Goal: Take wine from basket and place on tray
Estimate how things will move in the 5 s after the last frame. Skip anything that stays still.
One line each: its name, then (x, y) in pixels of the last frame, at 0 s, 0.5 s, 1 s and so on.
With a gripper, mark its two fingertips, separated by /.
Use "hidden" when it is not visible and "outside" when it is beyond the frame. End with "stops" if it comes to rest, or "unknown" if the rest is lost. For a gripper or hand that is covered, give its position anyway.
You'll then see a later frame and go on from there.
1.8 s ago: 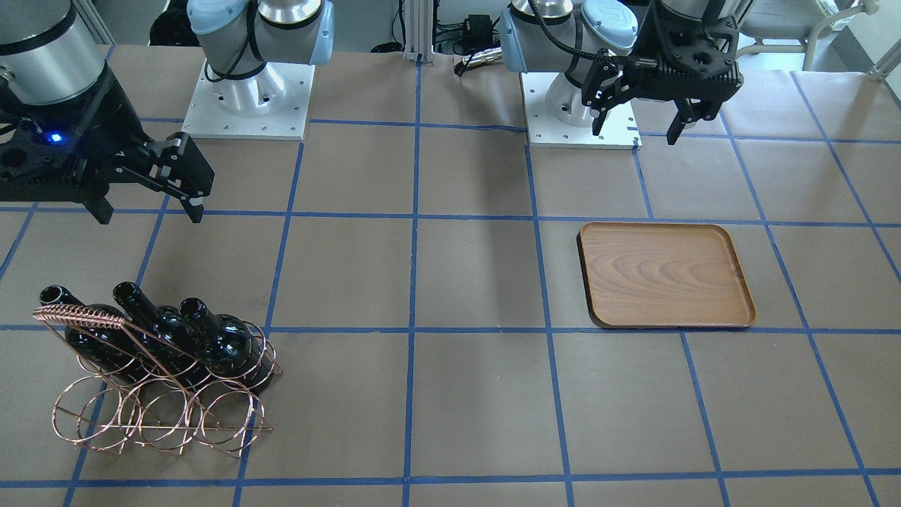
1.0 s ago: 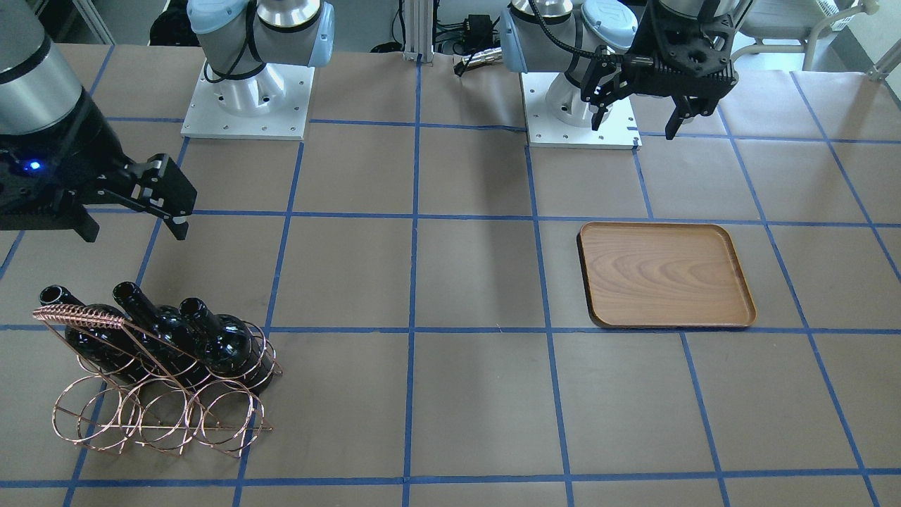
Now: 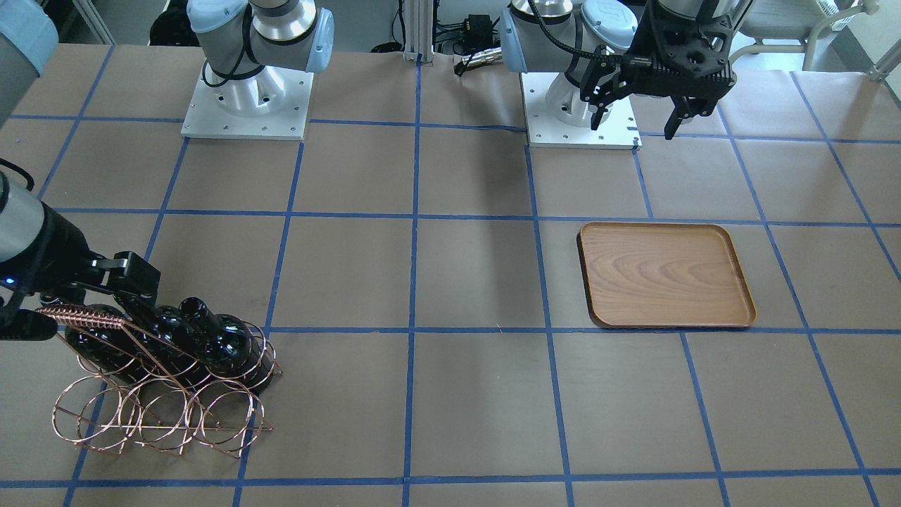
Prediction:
dark wine bottle: (163, 332) (163, 332) (163, 332) (168, 327) (186, 301) (205, 275) (242, 254) (344, 247) (444, 239) (494, 230) (520, 221)
robot's left gripper: (664, 136)/(596, 128) (664, 135)/(596, 127) (664, 135)/(596, 127) (664, 136)/(596, 128) (668, 137)/(601, 130) (676, 136)/(607, 130) (701, 131)/(631, 129) (748, 136)/(677, 134) (801, 146)/(733, 142) stops
robot's right gripper: (149, 299)/(79, 298) (185, 298)/(121, 299) (162, 300)/(107, 304) (147, 305)/(121, 306) (109, 278)/(79, 279) (109, 194)/(78, 193) (233, 208)/(207, 205) (380, 193)/(357, 189) (472, 188)/(450, 184) (518, 186)/(497, 183) (537, 176)/(516, 172)

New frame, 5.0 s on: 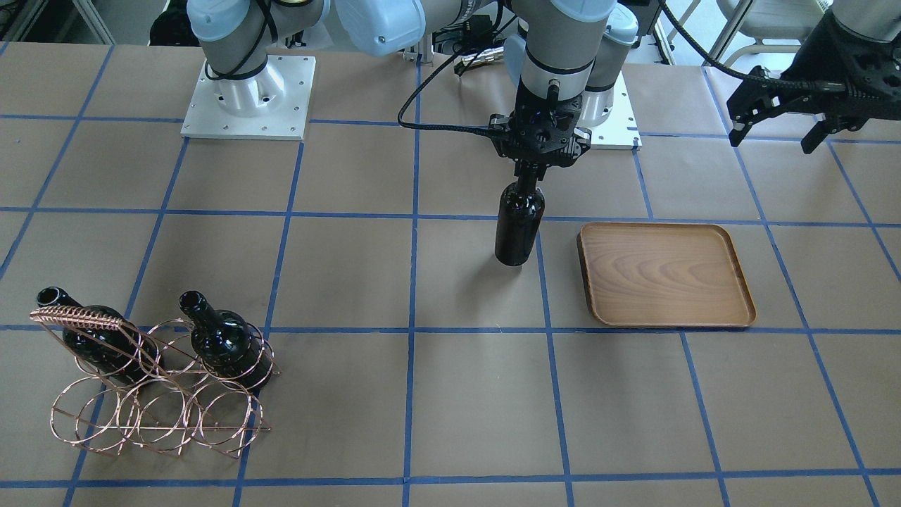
robot's left gripper: (802, 148)/(735, 143) (798, 147)/(731, 141) (788, 156)/(723, 151) (728, 159)/(663, 155) (617, 166)/(553, 161) (561, 176)/(502, 166) (560, 187)/(505, 174) (558, 196)/(515, 185) (555, 197)/(517, 189) (546, 193)/(522, 187) (547, 193)/(522, 187)
robot's right gripper: (537, 176)/(516, 172) (555, 172)/(511, 165) (494, 185)/(426, 178) (307, 208)/(229, 203) (264, 205)/(187, 201) (262, 213)/(183, 213) (260, 210)/(179, 212) stops

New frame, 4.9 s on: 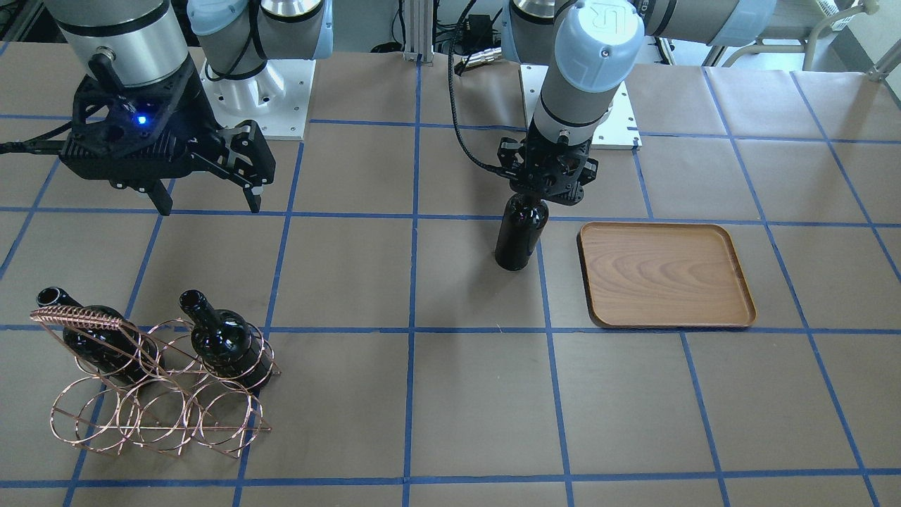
dark wine bottle: (522, 227) (524, 228) (526, 230) (528, 231) (598, 241) (654, 249) (669, 249) (683, 248) (684, 243) (682, 237) (680, 235)
robot's left gripper: (547, 193)/(522, 187) (548, 193)/(523, 187) (544, 194)/(524, 189) (549, 196)/(529, 192) (604, 199)/(582, 196) (706, 208)/(684, 203) (723, 213)/(703, 209) (726, 216)/(706, 212) (724, 218)/(704, 214) (722, 210)/(702, 206) (724, 210)/(705, 206)

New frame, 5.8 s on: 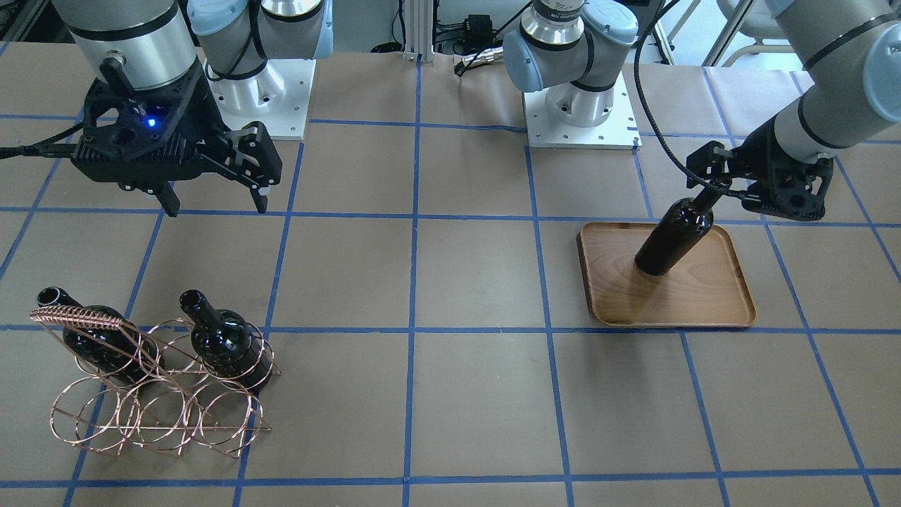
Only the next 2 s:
robot's left gripper: (744, 193)/(692, 184) (716, 162)/(656, 160) (654, 153)/(587, 145) (639, 151)/(572, 142) (640, 153)/(572, 144)

